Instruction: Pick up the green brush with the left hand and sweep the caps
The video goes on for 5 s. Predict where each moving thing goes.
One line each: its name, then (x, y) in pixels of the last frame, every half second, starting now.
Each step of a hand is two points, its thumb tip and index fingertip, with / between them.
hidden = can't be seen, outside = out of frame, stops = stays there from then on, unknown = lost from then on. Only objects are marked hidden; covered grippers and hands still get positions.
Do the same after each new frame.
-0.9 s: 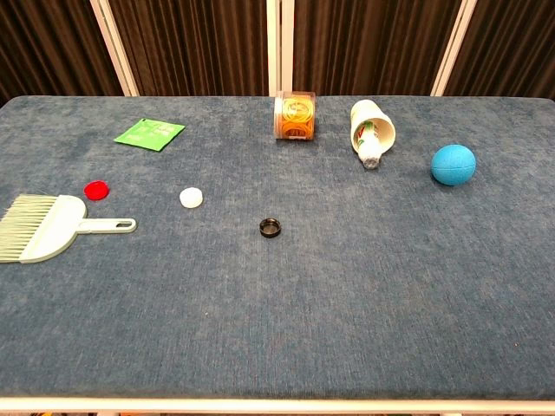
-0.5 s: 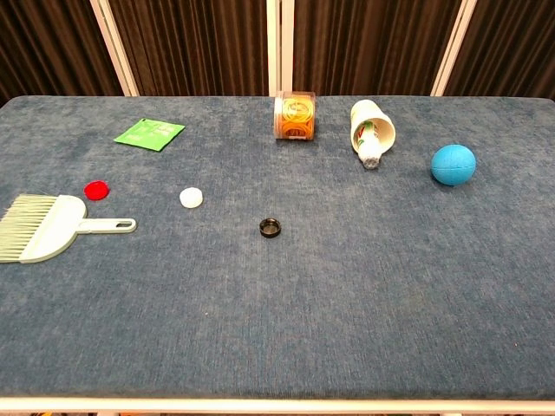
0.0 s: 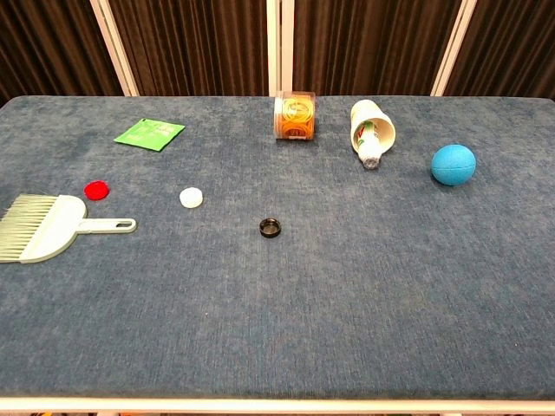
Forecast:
pale green hand brush: (52, 228) (52, 228) (52, 228) (52, 228) (52, 228) (52, 230) (49, 184) (57, 146) (83, 148) (115, 159) (172, 166)
red bottle cap: (96, 190) (96, 190) (96, 190) (96, 190) (96, 190) (96, 190) (96, 190) (96, 190) (96, 190) (120, 190) (176, 197)
white bottle cap: (191, 198) (191, 198) (191, 198) (191, 198) (191, 198) (191, 198) (191, 198) (191, 198) (191, 198) (191, 198) (212, 201)
five-fingered robot hand: outside (38, 168)/(55, 122) (95, 221)/(107, 183) (100, 240)/(108, 209) (99, 239)/(99, 216) (99, 236)/(96, 218) (82, 171)/(79, 155) (78, 116)/(74, 104) (100, 115)/(96, 106) (134, 124)/(130, 114) (193, 128)/(189, 117)

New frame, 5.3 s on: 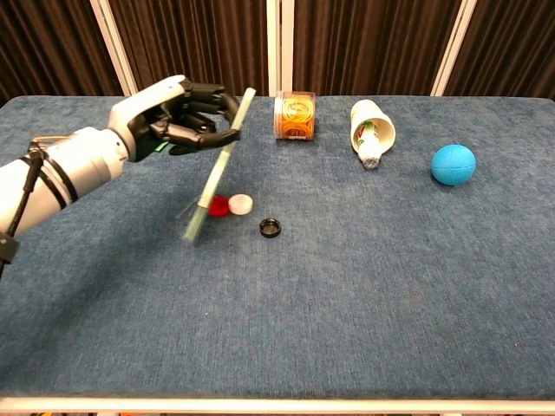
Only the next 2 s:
pale green hand brush: (216, 172) (229, 157) (256, 163) (234, 168) (240, 177)
red bottle cap: (218, 205) (222, 209) (223, 211) (223, 211) (240, 216)
white bottle cap: (240, 205) (246, 205) (254, 209) (261, 212) (267, 211)
five-fingered robot hand: (239, 133)/(235, 122) (251, 118)/(248, 109) (280, 124)/(278, 111) (260, 131)/(257, 119) (268, 143)/(267, 130)

